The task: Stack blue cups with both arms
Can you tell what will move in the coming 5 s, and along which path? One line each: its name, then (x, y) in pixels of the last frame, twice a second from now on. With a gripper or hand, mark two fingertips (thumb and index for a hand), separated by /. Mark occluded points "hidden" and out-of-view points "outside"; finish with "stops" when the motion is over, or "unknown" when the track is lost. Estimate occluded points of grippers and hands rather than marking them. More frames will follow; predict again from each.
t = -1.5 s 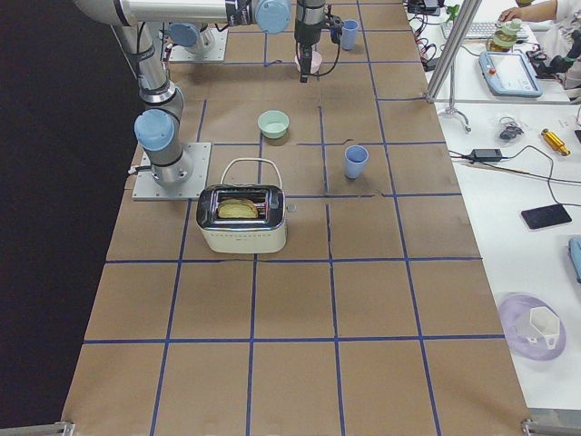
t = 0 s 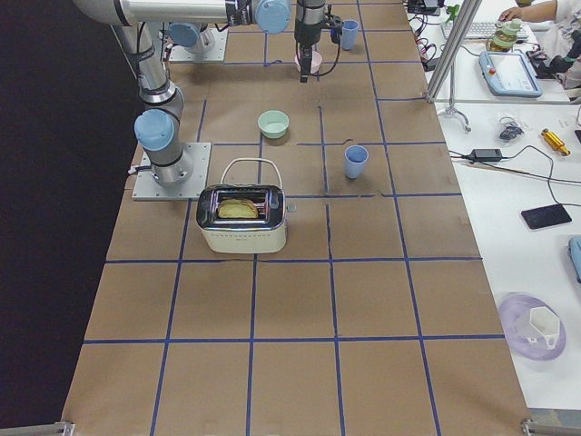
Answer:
human hand: (504, 17)/(499, 21) (504, 17)/(499, 21) (504, 17)/(499, 21) (505, 16)/(501, 18) (506, 13)/(503, 12) (507, 12)/(504, 10) (507, 13)/(503, 12) (507, 14)/(502, 15) (506, 14)/(501, 15) (506, 14)/(500, 15) outside
robot's left gripper: outside outside outside outside outside outside/(331, 3) (343, 6)/(343, 18) (348, 18)/(347, 30) (348, 28)/(348, 40) (349, 37)/(349, 41) (350, 34)/(349, 35)
robot's right gripper: (303, 65)/(303, 82) (303, 65)/(303, 82) (303, 65)/(303, 82) (303, 65)/(303, 82) (303, 65)/(304, 82) (302, 66)/(302, 83) (305, 64)/(306, 81) (328, 73)/(328, 92) (352, 105)/(355, 126) (362, 127)/(368, 148) (363, 145)/(368, 165)

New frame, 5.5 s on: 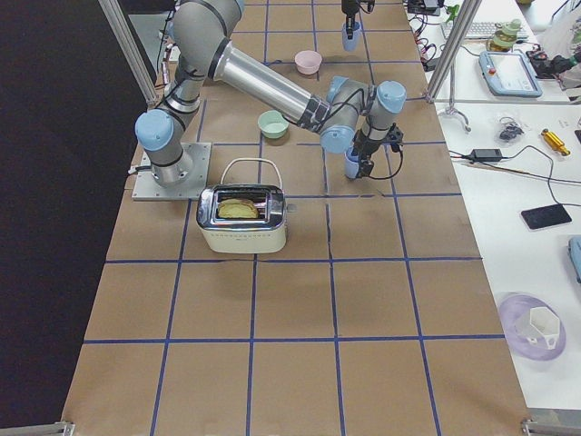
blue cup: (356, 161) (357, 160) (359, 157) (361, 154) (358, 133) (355, 113) (353, 91) (351, 69) (349, 56) (349, 63) (348, 69)
blue cup: (350, 36) (351, 48) hidden hidden hidden (346, 87) stops
robot's left gripper: (350, 39)/(350, 40) (354, 59)/(354, 60) (356, 77)/(355, 78) (347, 84)/(347, 85) (346, 84)/(345, 88) (346, 56)/(344, 69) (340, 18)/(341, 30) outside/(323, 0) outside stops
robot's right gripper: (354, 156)/(357, 177) (355, 160)/(358, 177) (357, 166)/(358, 169) (364, 152)/(364, 153) (359, 126)/(359, 127) (357, 104)/(357, 105) (358, 87)/(358, 88) (353, 62)/(353, 63) (348, 55)/(348, 56) (347, 62)/(347, 63) (349, 68)/(349, 69)

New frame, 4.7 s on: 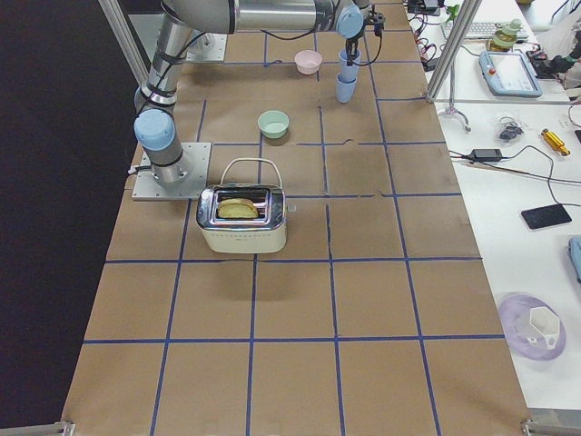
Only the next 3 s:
blue cup: (349, 65) (348, 71) (347, 77) stops
robot's right gripper: (348, 64)/(348, 65) (349, 71)/(349, 71) (350, 68)/(350, 75) (349, 55)/(350, 71) (331, 62)/(332, 79) (306, 62)/(306, 80) (306, 63)/(306, 80)

